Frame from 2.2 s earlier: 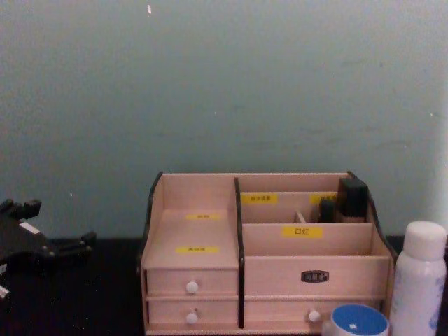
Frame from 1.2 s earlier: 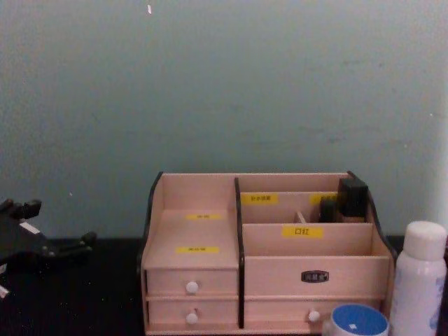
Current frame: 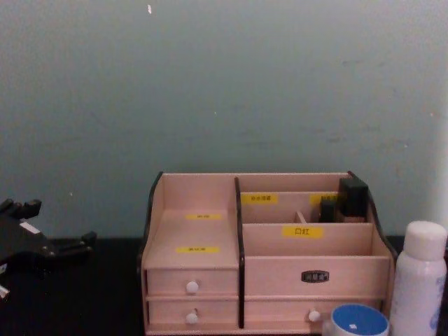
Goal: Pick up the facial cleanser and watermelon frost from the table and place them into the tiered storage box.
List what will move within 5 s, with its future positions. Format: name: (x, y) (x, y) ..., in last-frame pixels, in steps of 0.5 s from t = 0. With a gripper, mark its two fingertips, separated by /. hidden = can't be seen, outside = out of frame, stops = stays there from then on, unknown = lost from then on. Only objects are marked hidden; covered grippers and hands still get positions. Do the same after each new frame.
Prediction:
white spray bottle: (418, 293) (418, 293) (418, 293) (418, 293) (418, 293) (418, 293) (418, 293) (420, 292) (423, 282) (416, 230) (371, 182)
robot's right gripper: (437, 244)/outside outside outside outside (417, 304)/outside (399, 290)/outside (396, 288)/(447, 265) (404, 284)/(438, 268) (412, 278)/(442, 264) (410, 212)/(440, 200) (354, 167)/(382, 156)

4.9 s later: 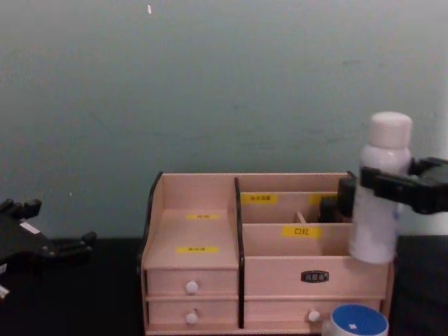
white spray bottle: (381, 188) (333, 157) (307, 150) (288, 156) (283, 164) (282, 184) (282, 201) (282, 205) stops
robot's right gripper: (369, 175)/(397, 164) (321, 145)/(349, 136) (293, 138)/(320, 129) (275, 145)/(300, 136) (271, 152)/(296, 143) (269, 174)/(295, 165) (271, 192)/(296, 184) (270, 194)/(297, 185) (263, 197)/(305, 182) (272, 180)/(315, 165) (311, 223)/(354, 200)

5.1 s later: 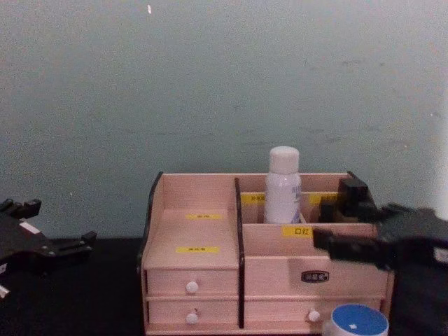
clear jar with blue lid: (356, 335) (356, 335) (356, 335) (356, 335) (356, 335) (356, 335) (356, 333) (357, 331) (325, 290) (285, 239) (246, 188)
robot's right gripper: (318, 236)/(361, 211) (354, 316)/(397, 284) outside/(402, 315) outside/(390, 310) outside/(379, 310) outside/(378, 310) (341, 335)/(373, 313) (343, 333)/(374, 311) (330, 291)/(360, 269) (281, 208)/(311, 189) (229, 178)/(259, 162)

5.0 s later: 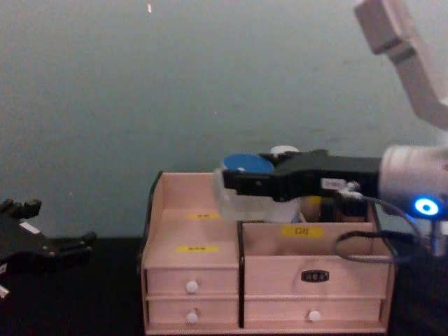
clear jar with blue lid: (246, 188) (217, 185) (209, 193) (206, 205) (203, 214) stops
robot's right gripper: (229, 178)/(259, 162) (198, 173)/(228, 159) (186, 191)/(216, 178) (185, 204)/(215, 191) (185, 205)/(216, 191) (181, 208)/(222, 189) (186, 183)/(227, 166) (231, 128)/(275, 116) (322, 125)/(368, 115) (389, 163)/(441, 156) (412, 223)/outside

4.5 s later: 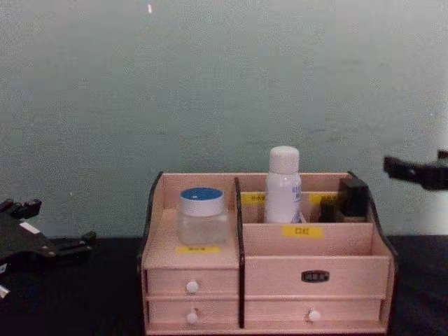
robot's right gripper: (389, 163)/(441, 156) (412, 223)/outside (409, 249)/outside stops

